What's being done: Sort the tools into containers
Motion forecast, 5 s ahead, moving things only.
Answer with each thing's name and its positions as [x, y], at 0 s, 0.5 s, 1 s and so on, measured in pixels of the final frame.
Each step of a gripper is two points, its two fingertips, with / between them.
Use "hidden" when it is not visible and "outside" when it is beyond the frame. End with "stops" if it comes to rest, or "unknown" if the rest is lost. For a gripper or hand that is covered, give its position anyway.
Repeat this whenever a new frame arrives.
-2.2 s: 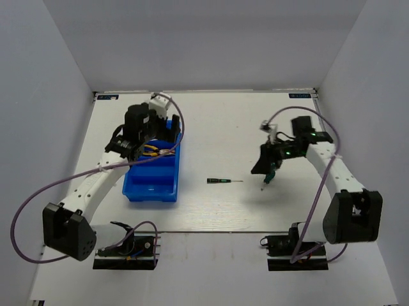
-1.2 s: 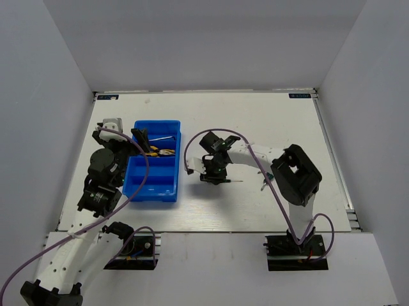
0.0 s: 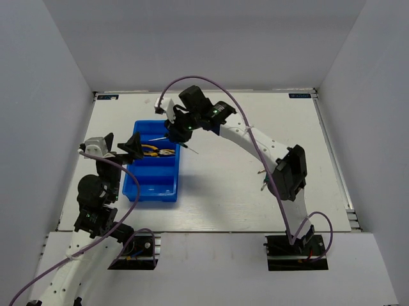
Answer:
thin black-green screwdriver: [181, 144] [158, 153] [157, 157] [157, 166] hidden hidden hidden hidden hidden hidden hidden
robot's left gripper: [113, 132]/[137, 131] [113, 132]/[138, 130] [114, 132]/[139, 131] [114, 132]/[139, 131] [129, 131]/[133, 131] [162, 135]/[174, 141] [181, 141]/[181, 141] [240, 144]/[243, 148] [271, 164]/[277, 172] [277, 151]/[286, 160] [270, 158]/[280, 167]
robot's right gripper: [171, 139]/[171, 137] [148, 147]/[149, 146] [150, 153]/[150, 151] [151, 162]/[151, 154] [167, 126]/[167, 126] [252, 130]/[256, 128] [264, 165]/[281, 163] [301, 162]/[301, 162] [313, 162]/[313, 162] [308, 160]/[308, 160] [308, 160]/[308, 160]

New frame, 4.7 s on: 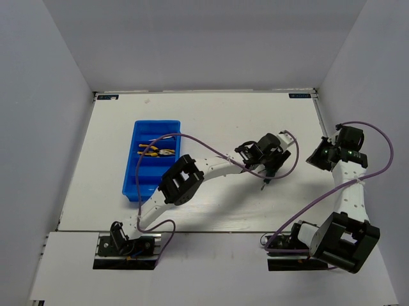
stubby green screwdriver: [270, 166] [270, 166] hidden hidden hidden hidden hidden hidden hidden hidden [163, 186]
robot's left gripper: [273, 156]/[282, 165] [269, 158]/[277, 168] [269, 160]/[274, 166] [257, 149]/[264, 154] [196, 141]/[205, 148] [166, 159]/[174, 164] [158, 168]/[167, 172] [159, 170]/[167, 174] [161, 171]/[169, 174] [159, 170]/[170, 175] [155, 154]/[173, 160]
robot's right gripper: [308, 160]/[308, 160] [308, 160]/[308, 160] [307, 159]/[309, 160] [301, 159]/[301, 159] [290, 156]/[297, 159] [278, 161]/[279, 161] stops

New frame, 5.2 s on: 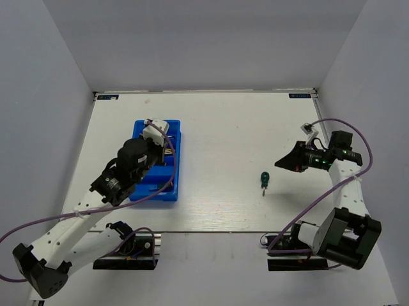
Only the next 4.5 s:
stubby green screwdriver: [265, 182] [265, 182] [265, 182] [262, 179] [232, 166] [173, 165] [155, 169] hidden hidden [155, 190]
robot's left gripper: [166, 143]/[166, 143] [152, 153]/[169, 160] [151, 153]/[168, 159] [149, 153]/[167, 159] [153, 152]/[169, 163] [153, 154]/[170, 168] [154, 154]/[171, 169] [154, 154]/[171, 170] [160, 160]/[166, 165] [162, 149]/[181, 161]
robot's right gripper: [275, 163]/[275, 163] [261, 179]/[276, 175] [262, 182]/[269, 181] [262, 180]/[269, 179] [227, 163]/[230, 159] [171, 172]/[169, 167] [153, 174]/[151, 169] [155, 187]/[151, 179] [155, 168]/[155, 168] [226, 123]/[243, 113]

